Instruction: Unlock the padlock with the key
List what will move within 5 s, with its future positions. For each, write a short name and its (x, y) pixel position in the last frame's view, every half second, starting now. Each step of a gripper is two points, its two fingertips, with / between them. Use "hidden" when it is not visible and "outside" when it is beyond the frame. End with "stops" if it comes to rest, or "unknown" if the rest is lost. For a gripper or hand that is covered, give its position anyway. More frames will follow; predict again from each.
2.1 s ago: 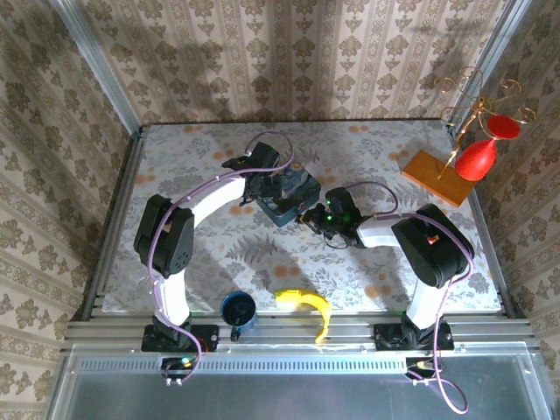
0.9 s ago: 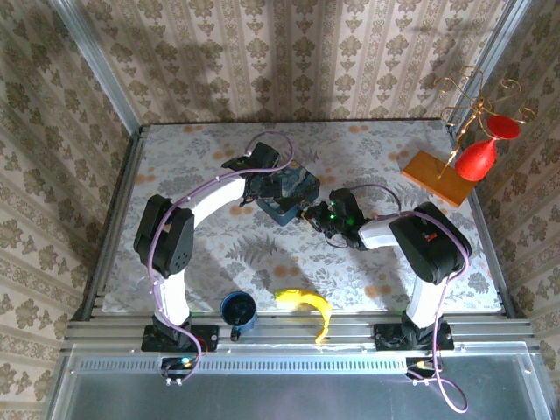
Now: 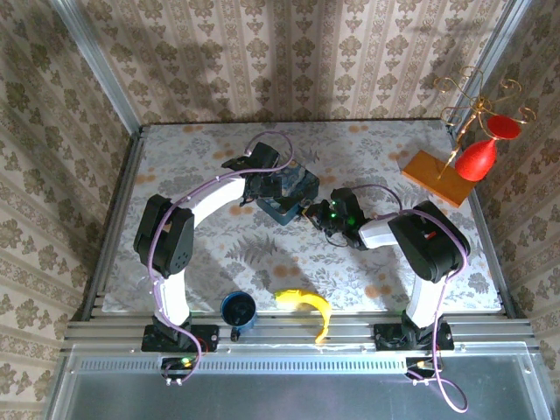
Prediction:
small black padlock: (302, 211) (302, 211) (302, 211) (303, 209) (305, 208) (307, 208) (309, 210) (311, 210) (313, 207) (314, 204) (316, 203)
robot's left gripper: (242, 191)/(272, 190) (242, 191)/(272, 190) (239, 190)/(269, 189) (236, 190)/(266, 188) (235, 190)/(265, 188) (235, 190)/(264, 189) (232, 187)/(263, 186) (257, 194)/(287, 197) (255, 194)/(285, 196) stops
robot's right gripper: (307, 213)/(307, 213) (308, 211)/(308, 211) (309, 211)/(309, 211) (311, 211)/(311, 211) (311, 210)/(311, 210) (314, 206)/(314, 206) (313, 209)/(313, 209) (318, 212)/(318, 212) (320, 206)/(320, 206) (317, 199)/(317, 199) (321, 201)/(321, 201)

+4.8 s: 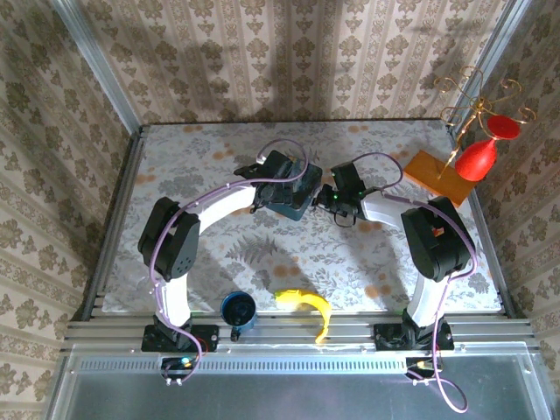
blue Starry Night tin box: (294, 188) (295, 188) (295, 188) (287, 189) (279, 191) (279, 191) (279, 191) (279, 191) (279, 191) (285, 194) (287, 196)
small black padlock: (315, 202) (317, 204) (325, 198) (332, 205) (339, 214) (345, 215) (351, 216) stops
robot's left gripper: (252, 193)/(281, 194) (251, 193)/(280, 194) (249, 193)/(279, 194) (236, 193)/(265, 193) (222, 186)/(253, 184) (219, 197)/(249, 190) (223, 199)/(251, 190) (231, 200)/(257, 188) (241, 205)/(262, 194) (254, 197)/(269, 189) (256, 197)/(274, 188)
robot's right gripper: (321, 201)/(321, 201) (322, 201)/(322, 201) (332, 191)/(332, 191) (338, 192)/(338, 192) (342, 214)/(342, 214) (346, 211)/(346, 211) (351, 213)/(359, 214) (328, 176)/(340, 177) (296, 168)/(305, 169) (306, 183)/(312, 184) (312, 189)/(321, 190)

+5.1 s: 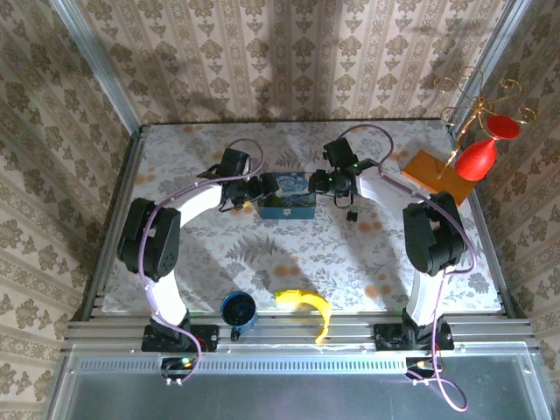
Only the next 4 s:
robot's left gripper: (252, 199)/(275, 188) (204, 192)/(232, 183) (161, 213)/(194, 206) (149, 210)/(181, 203) (166, 207)/(196, 205) (172, 196)/(202, 197) stops
robot's right gripper: (314, 187)/(325, 189) (342, 188)/(373, 193) (400, 210)/(432, 224) (403, 206)/(435, 219) (394, 202)/(426, 210) (391, 196)/(423, 203) (383, 195)/(413, 199) (373, 192)/(402, 191) (372, 192)/(402, 192)

